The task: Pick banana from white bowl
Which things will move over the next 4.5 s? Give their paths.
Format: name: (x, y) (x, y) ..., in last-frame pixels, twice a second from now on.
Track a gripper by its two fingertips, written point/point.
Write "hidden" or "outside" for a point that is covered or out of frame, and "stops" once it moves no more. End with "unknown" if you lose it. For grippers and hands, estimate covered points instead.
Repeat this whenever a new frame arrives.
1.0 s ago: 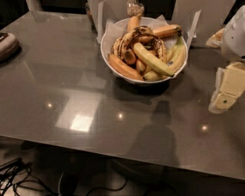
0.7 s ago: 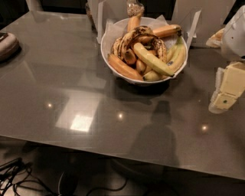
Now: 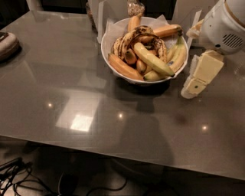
yellow-green banana: (153, 60) (153, 60) (153, 60) (153, 60) (153, 60) (153, 60) (153, 60) (153, 60) (153, 57) (154, 55)
robot gripper: (187, 96)/(185, 90) (169, 85)/(168, 78) (161, 83)/(161, 77) (151, 80)/(153, 73) (147, 75)/(151, 66) (143, 70)/(150, 60) (142, 68)/(149, 58) (142, 66)/(147, 58) (142, 63)/(147, 55) (142, 60)/(147, 53)

